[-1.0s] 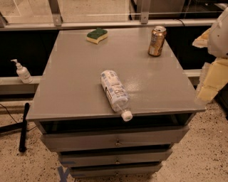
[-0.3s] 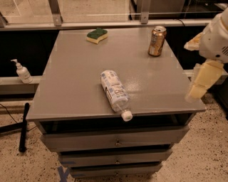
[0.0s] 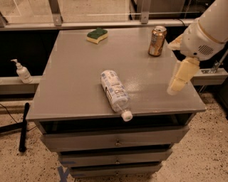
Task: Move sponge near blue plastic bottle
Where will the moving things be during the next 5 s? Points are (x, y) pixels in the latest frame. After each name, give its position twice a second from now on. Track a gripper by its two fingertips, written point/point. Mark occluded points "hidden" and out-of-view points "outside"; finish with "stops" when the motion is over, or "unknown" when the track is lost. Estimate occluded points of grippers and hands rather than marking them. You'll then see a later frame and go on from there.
green and yellow sponge: (97, 36) (97, 36) (97, 36) (97, 36) (97, 36) (97, 36) (97, 36) (97, 36) (97, 36) (94, 35) (92, 34)
robot gripper with yellow fingers: (171, 92)/(168, 46) (140, 79)/(142, 38) (129, 74)/(133, 36) (119, 68)/(130, 35) (106, 58)/(124, 32) (98, 52)/(118, 29) (92, 47)/(111, 28) (88, 45)/(107, 27) (84, 45)/(103, 28) (86, 44)/(100, 31) (91, 38)/(98, 31)

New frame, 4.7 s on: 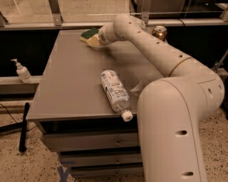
green and yellow sponge: (91, 35) (92, 34) (94, 33) (94, 34) (94, 38) (95, 47) (101, 56) (110, 63) (118, 67) (121, 69) (122, 70)
clear plastic bottle with blue label: (115, 93) (115, 93) (115, 93) (115, 93) (115, 93) (115, 93) (115, 93) (116, 95) (120, 99) (121, 100) (122, 101)
robot gripper with yellow fingers: (88, 42)/(98, 32) (93, 36)/(98, 30) (95, 32)/(98, 29) (95, 32)/(98, 29) (95, 36)/(98, 32) (98, 45)/(100, 40) (106, 54)/(108, 49) (117, 62)/(118, 58) (126, 68)/(127, 64) (130, 70)/(131, 66) (132, 72)/(133, 68)

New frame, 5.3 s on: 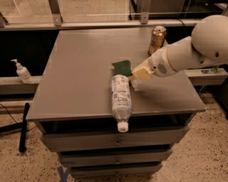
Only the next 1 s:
robot gripper with yellow fingers: (133, 73)/(134, 69) (134, 81)/(146, 63) (135, 89)/(159, 56)

